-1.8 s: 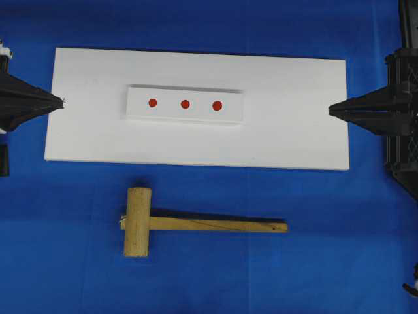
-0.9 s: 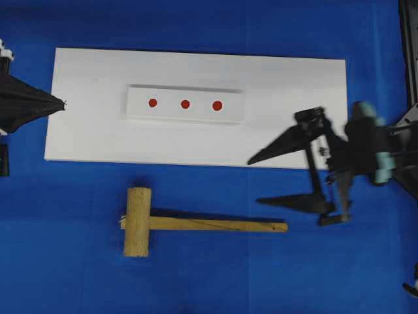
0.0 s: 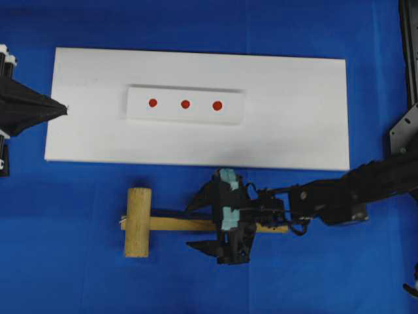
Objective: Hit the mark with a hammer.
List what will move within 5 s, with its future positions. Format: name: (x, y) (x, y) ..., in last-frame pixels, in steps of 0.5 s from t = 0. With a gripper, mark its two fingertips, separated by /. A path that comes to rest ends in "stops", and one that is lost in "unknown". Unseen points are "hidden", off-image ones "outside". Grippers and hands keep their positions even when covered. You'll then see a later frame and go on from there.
wooden mallet: (203, 223) (203, 223) (205, 222) (205, 205) (204, 162) (205, 122) (202, 110) (200, 103) (200, 102) stops
left gripper: (67, 108)/(67, 113) (68, 109)/(68, 114) (67, 108)/(67, 114) (67, 108)/(67, 114) (67, 108)/(67, 114) (66, 108)/(66, 114) (64, 107)/(64, 114) (64, 104)/(63, 113) (66, 91)/(61, 125) (99, 85)/(98, 127) (127, 85)/(129, 122)
right gripper: (185, 210)/(186, 243) (181, 209)/(181, 232) (179, 214)/(179, 231) (179, 198)/(179, 213) (178, 154)/(178, 170) (175, 114)/(175, 130) (171, 102)/(176, 119) (170, 95)/(177, 112) (170, 93)/(177, 110) stops

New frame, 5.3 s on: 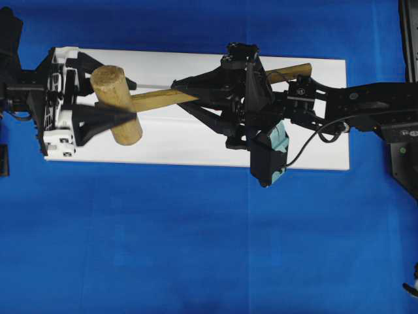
wooden mallet: (201, 97) (201, 97) (201, 99) (201, 102) (201, 103) (201, 103) (201, 104) (205, 103) (215, 105) (217, 95) (221, 92)
left gripper: (136, 86)/(137, 116) (136, 89)/(137, 114) (135, 92)/(135, 118) (134, 94)/(134, 124) (134, 95)/(133, 125) (134, 95)/(133, 125) (134, 92)/(133, 125) (109, 84)/(108, 127) (66, 82)/(65, 127) (52, 86)/(51, 130) (53, 88)/(52, 130)
right gripper: (171, 87)/(176, 104) (172, 86)/(177, 106) (178, 72)/(183, 108) (187, 76)/(191, 116) (191, 84)/(193, 119) (190, 91)/(192, 114) (190, 98)/(191, 109) (199, 98)/(200, 108) (213, 100)/(213, 110) (217, 90)/(215, 101) (217, 88)/(214, 98)

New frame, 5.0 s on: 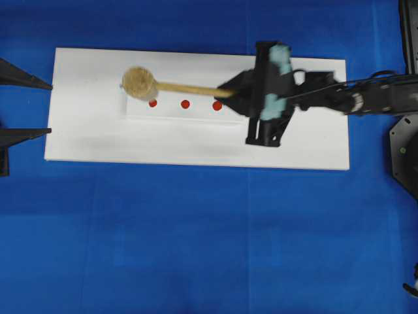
wooden mallet: (221, 92) (227, 86) (234, 83) (248, 88) (262, 93) (274, 99) (283, 107) (293, 114) (284, 109) (252, 114) (219, 119)
right gripper: (217, 88)/(214, 97) (224, 84)/(221, 93) (233, 81)/(229, 91) (246, 86)/(242, 96) (259, 91)/(254, 101) (270, 98)/(265, 108) (281, 106)/(274, 116) (291, 113)/(283, 124) (282, 108)/(274, 119) (250, 112)/(243, 124) (217, 117)/(213, 128)

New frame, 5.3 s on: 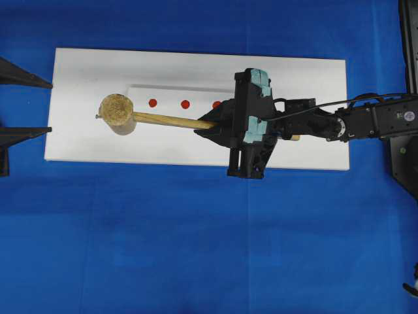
wooden mallet: (199, 122) (199, 122) (199, 122) (199, 123) (199, 124) (200, 126) (202, 124) (204, 121) (205, 125) stops
left gripper: (53, 86)/(52, 130) (87, 87)/(87, 130) (133, 99)/(133, 139) (139, 103)/(138, 137) (139, 106)/(138, 135) (139, 107)/(138, 135) (137, 108)/(139, 133) (138, 120)/(140, 128) (140, 127)/(142, 131) (142, 130)/(144, 134) (142, 126)/(144, 130)
right gripper: (197, 120)/(194, 131) (197, 120)/(194, 131) (197, 120)/(194, 131) (197, 120)/(194, 131) (199, 118)/(195, 134) (211, 104)/(207, 138) (217, 102)/(211, 140) (216, 99)/(212, 138) (205, 103)/(202, 141) (196, 116)/(199, 132) (197, 118)/(198, 133)

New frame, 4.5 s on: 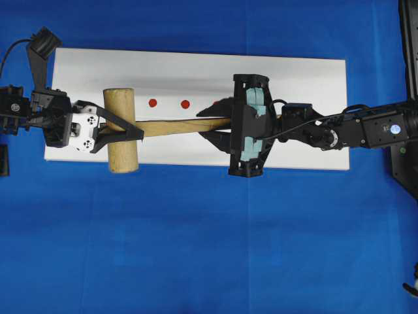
wooden mallet: (206, 127) (206, 126) (206, 126) (231, 122) (234, 128) (229, 172) (225, 215) (213, 223) (209, 225) stops
left gripper: (142, 130)/(144, 134) (142, 126)/(144, 130) (142, 126)/(144, 129) (114, 135)/(116, 137) (95, 127)/(103, 140) (94, 117)/(97, 143) (93, 107)/(91, 145) stops
right gripper: (196, 116)/(199, 132) (197, 118)/(198, 133) (197, 119)/(198, 134) (227, 116)/(227, 129) (232, 122)/(230, 137) (227, 166)/(226, 180) (222, 209)/(222, 223) (215, 216)/(214, 231) (210, 219)/(210, 233) (210, 206)/(208, 231) (205, 197)/(203, 231)

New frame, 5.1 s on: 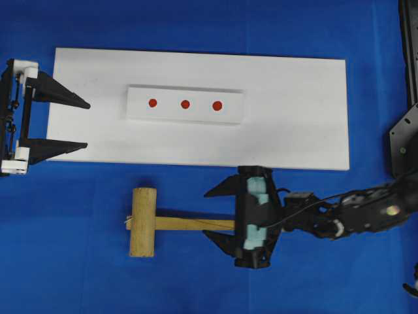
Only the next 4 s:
left gripper: (90, 107)/(88, 145) (89, 108)/(86, 147) (71, 103)/(66, 145) (47, 107)/(42, 147) (46, 114)/(41, 149) stops
right gripper: (204, 196)/(202, 232) (216, 148)/(213, 187) (273, 102)/(268, 141) (319, 102)/(315, 139) (331, 110)/(328, 143) stops

